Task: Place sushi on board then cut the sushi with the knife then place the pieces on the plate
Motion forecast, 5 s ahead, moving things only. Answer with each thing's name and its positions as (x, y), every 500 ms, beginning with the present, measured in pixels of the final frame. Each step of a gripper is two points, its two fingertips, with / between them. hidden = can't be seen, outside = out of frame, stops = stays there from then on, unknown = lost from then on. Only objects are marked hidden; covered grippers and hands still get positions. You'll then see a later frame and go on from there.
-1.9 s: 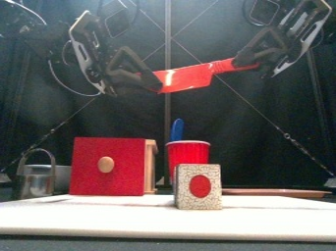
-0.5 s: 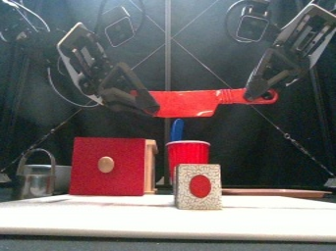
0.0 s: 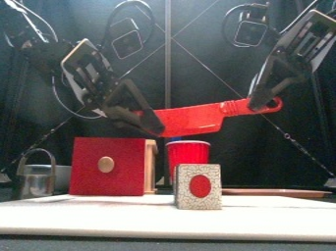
red plastic knife: (203, 117) (208, 136) (211, 145) (213, 147) (214, 147) (213, 148) (213, 149) (213, 150) (213, 150) (214, 152) (215, 161)
robot's left gripper: (163, 123)/(161, 118) (166, 141)/(164, 137) (169, 149)/(165, 148) (168, 148)/(164, 146) (169, 146)/(165, 145) (170, 147)/(166, 146) (169, 148)/(166, 147) (169, 148)/(166, 146) (169, 147)/(166, 146) (168, 147)/(164, 146) (166, 156)/(161, 156)
robot's right gripper: (253, 97)/(250, 101) (263, 122)/(260, 125) (265, 126)/(262, 129) (271, 129)/(268, 132) (271, 132)/(267, 135) (265, 135)/(262, 137) (266, 136)/(263, 139) (268, 137)/(265, 140) (270, 139)/(266, 141) (271, 143)/(268, 146) (273, 152)/(269, 155)

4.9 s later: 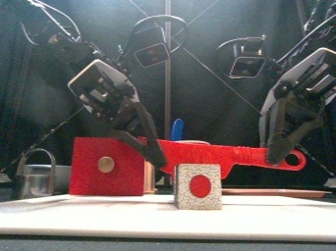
red plastic knife: (215, 158) (216, 172) (214, 175) (210, 147) (209, 130) (210, 136) (210, 143) (209, 144) (207, 144) (203, 144) (203, 145)
robot's left gripper: (167, 151)/(163, 150) (163, 168)/(158, 169) (161, 174)/(155, 175) (163, 143)/(158, 141) (162, 125)/(156, 122) (161, 138)/(155, 135) (160, 144)/(153, 141) (159, 143)/(152, 140) stops
robot's right gripper: (273, 150)/(270, 153) (272, 168)/(269, 170) (271, 173)/(268, 175) (257, 130)/(254, 133) (258, 111)/(255, 114) (263, 122)/(259, 125) (264, 130)/(261, 133) (263, 130)/(259, 133) (256, 126)/(253, 129) (252, 127)/(249, 129) (253, 128)/(249, 130)

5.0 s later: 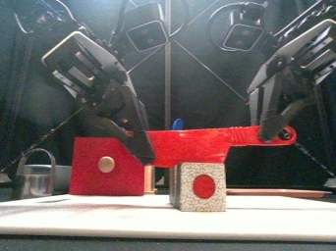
red plastic knife: (203, 145) (204, 148) (206, 167) (201, 168) (199, 153) (202, 129) (209, 130) (208, 135) (207, 139) (207, 142) (205, 142)
robot's left gripper: (157, 143)/(150, 140) (157, 143)/(150, 141) (153, 166)/(145, 165) (145, 179)/(137, 179) (152, 139)/(144, 135) (155, 123)/(147, 118) (158, 127)/(150, 122) (159, 128)/(151, 123) (159, 132)/(151, 127) (158, 139)/(150, 135) (158, 137)/(151, 132)
robot's right gripper: (253, 128)/(249, 130) (255, 136)/(252, 138) (260, 162)/(257, 163) (255, 166)/(251, 167) (247, 137)/(244, 139) (255, 118)/(251, 121) (264, 116)/(260, 119) (263, 123)/(259, 126) (261, 126)/(257, 129) (263, 135)/(258, 138) (255, 125)/(251, 128)

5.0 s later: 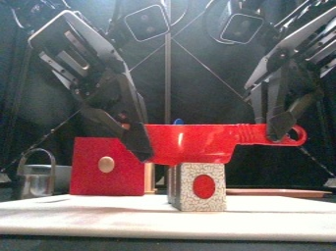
red plastic knife: (205, 141) (206, 139) (207, 137) (207, 134) (207, 140) (207, 142) (206, 143) (206, 148) (205, 162) (207, 164) (210, 155)
robot's left gripper: (158, 137)/(150, 132) (159, 137)/(151, 133) (160, 127)/(152, 122) (159, 126)/(151, 121) (159, 130)/(151, 126) (158, 139)/(150, 134) (158, 136)/(151, 131) (158, 137)/(150, 133) (154, 155)/(145, 151) (148, 160)/(138, 157) (158, 123)/(150, 116)
robot's right gripper: (255, 125)/(251, 127) (255, 125)/(251, 128) (256, 125)/(252, 127) (260, 123)/(256, 126) (262, 126)/(257, 129) (262, 135)/(258, 138) (256, 128)/(251, 130) (257, 132)/(253, 134) (260, 150)/(256, 152) (263, 161)/(259, 163) (265, 138)/(261, 141)

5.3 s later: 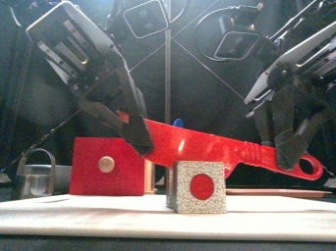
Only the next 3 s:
red plastic knife: (212, 150) (210, 169) (210, 174) (208, 173) (203, 136) (215, 118) (259, 104)
robot's left gripper: (158, 131)/(150, 125) (150, 160)/(140, 155) (147, 167)/(136, 163) (147, 163)/(136, 159) (159, 113)/(146, 98) (168, 97)/(153, 66) (173, 70)/(161, 36)
robot's right gripper: (268, 151)/(263, 153) (268, 163)/(263, 165) (271, 166)/(266, 168) (271, 164)/(266, 166) (265, 125)/(261, 128) (271, 119)/(266, 122) (322, 94)/(319, 100)

